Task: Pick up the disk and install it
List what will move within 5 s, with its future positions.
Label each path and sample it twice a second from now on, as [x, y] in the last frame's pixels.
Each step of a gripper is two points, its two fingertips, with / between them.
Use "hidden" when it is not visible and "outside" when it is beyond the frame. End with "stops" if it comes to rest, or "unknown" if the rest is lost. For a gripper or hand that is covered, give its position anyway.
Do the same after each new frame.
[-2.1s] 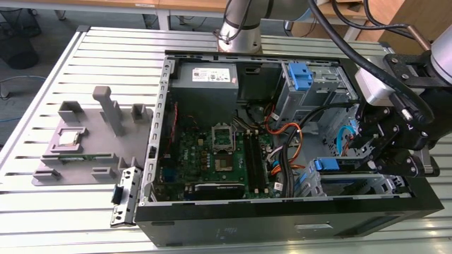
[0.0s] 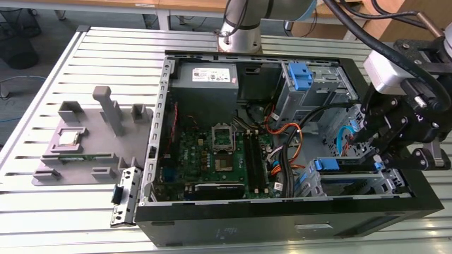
gripper: [357, 140]/[364, 160] [356, 138]/[363, 157] [353, 133]/[360, 151] [351, 129]/[357, 147] [350, 127]/[357, 145] [354, 126]/[361, 144] [356, 126]/[363, 144] [356, 128]/[363, 145] [356, 130]/[363, 147] [356, 131]/[363, 148] [356, 135]/[363, 152]

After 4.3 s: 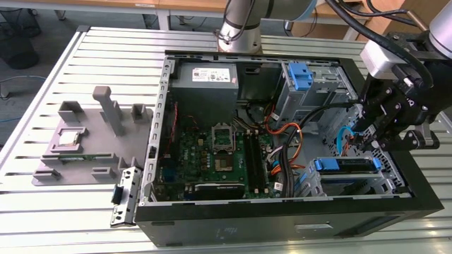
gripper: [356, 130]/[363, 147] [356, 134]/[363, 151] [356, 136]/[363, 153] [356, 136]/[363, 153] [356, 137]/[363, 152] [357, 140]/[361, 149] [359, 143]/[360, 146] stops

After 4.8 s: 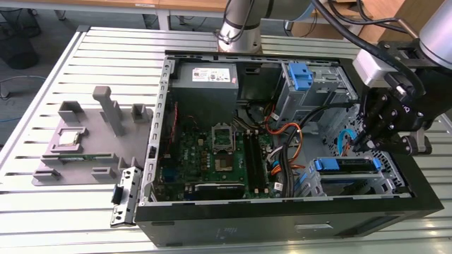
gripper: [358, 144]/[359, 147] [357, 144]/[359, 148] [358, 146]/[359, 149] [358, 147]/[360, 150] [356, 148]/[358, 151] [353, 151]/[355, 154] [351, 153]/[352, 156] stops

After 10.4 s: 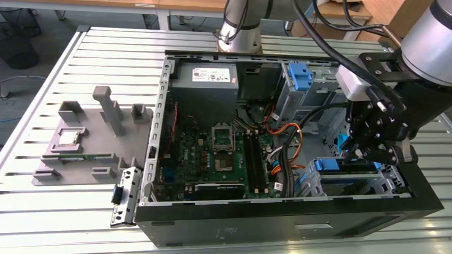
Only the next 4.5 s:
gripper: [346, 149]/[349, 156] [348, 147]/[351, 155] [351, 144]/[354, 151] [357, 144]/[360, 151] [362, 144]/[366, 151] stops

